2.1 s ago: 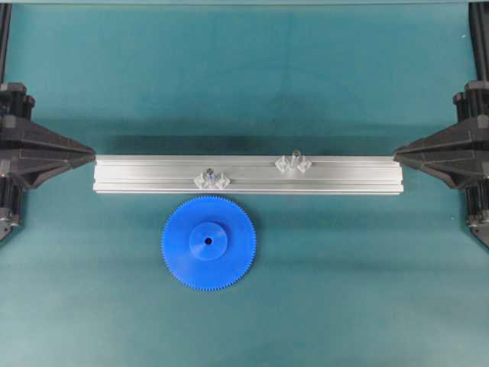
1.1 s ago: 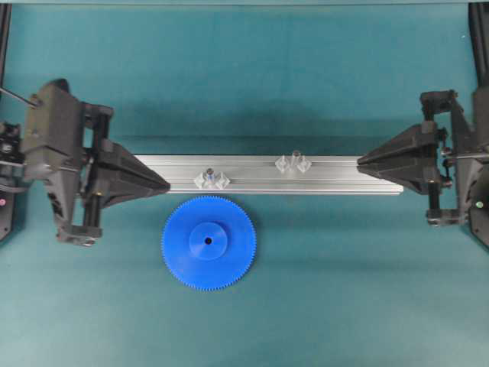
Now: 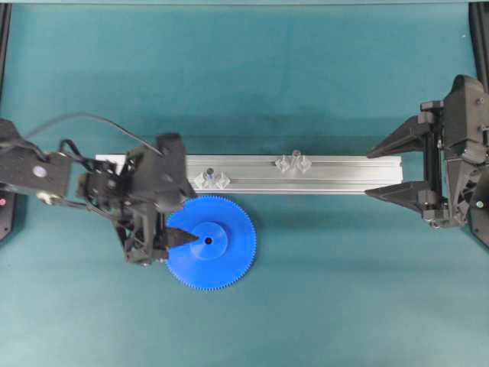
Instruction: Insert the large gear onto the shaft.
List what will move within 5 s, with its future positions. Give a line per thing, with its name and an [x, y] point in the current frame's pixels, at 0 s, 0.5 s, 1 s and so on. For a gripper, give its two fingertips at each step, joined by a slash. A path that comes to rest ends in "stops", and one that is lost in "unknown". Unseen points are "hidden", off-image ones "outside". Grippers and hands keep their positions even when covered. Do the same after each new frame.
left gripper: [196, 196]/[198, 238] [211, 210]/[205, 251] [212, 217]/[207, 258] [213, 218]/[207, 258] [213, 217]/[208, 257] [213, 217]/[208, 257] [213, 222]/[208, 262] stops
right gripper: [366, 155]/[364, 192] [374, 157]/[372, 193] [400, 157]/[399, 193] [403, 158]/[402, 194] [401, 159]/[400, 195] [399, 159]/[399, 196] [398, 159]/[398, 196] [397, 160]/[397, 198] stops

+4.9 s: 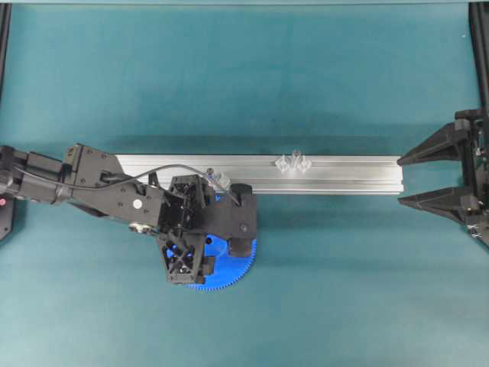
large blue gear: [208, 242] [208, 242] [208, 242] [208, 242] [208, 242] [208, 242] [208, 243] [211, 247] [237, 234] [271, 177] [285, 169]
left gripper: [212, 221]/[206, 261] [210, 222]/[204, 261] [210, 222]/[204, 261] [211, 223]/[205, 261] [211, 225]/[205, 260] [212, 225]/[205, 260] [211, 224]/[205, 260] [214, 228]/[207, 263] [240, 215]/[230, 250] [278, 159]/[264, 192] [292, 151]/[277, 184]
right gripper: [397, 162]/[397, 200] [397, 162]/[397, 200] [397, 163]/[397, 201] [397, 163]/[397, 202] [397, 164]/[398, 202] [397, 163]/[398, 201] [397, 163]/[398, 201] [397, 164]/[398, 202] [399, 162]/[400, 200] [400, 157]/[400, 194] [402, 153]/[402, 191]

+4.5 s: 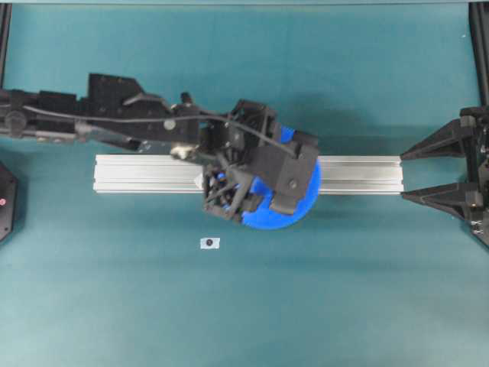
large blue gear: [270, 177] [284, 169] [298, 161] [301, 155] [297, 152] stops
left gripper: [277, 159]/[263, 193] [291, 151]/[277, 185] [305, 143]/[290, 177] [306, 137]/[293, 171] [302, 134]/[289, 167] [303, 133]/[290, 167] [303, 134]/[291, 168] [303, 134]/[291, 169] [302, 134]/[292, 168] [301, 132]/[293, 167] [300, 130]/[294, 167]
right gripper: [400, 157]/[400, 194] [402, 154]/[402, 191] [404, 150]/[403, 188] [405, 148]/[403, 187] stops

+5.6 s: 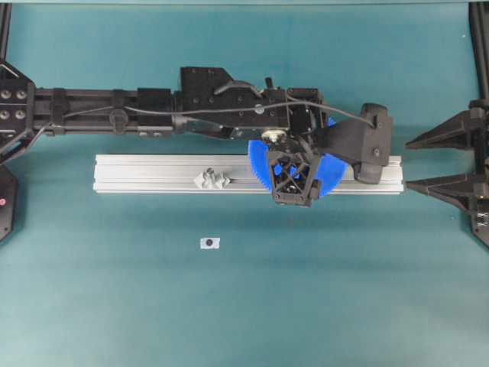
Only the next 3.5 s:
large blue gear: [297, 150] [297, 150] [297, 150] [297, 151] [296, 154] [294, 159] stops
left gripper: [300, 135]/[295, 172] [298, 132]/[294, 169] [299, 134]/[297, 171] [298, 130]/[292, 167] [298, 134]/[288, 170] [299, 136]/[286, 177] [277, 132]/[265, 175] [239, 129]/[230, 172]

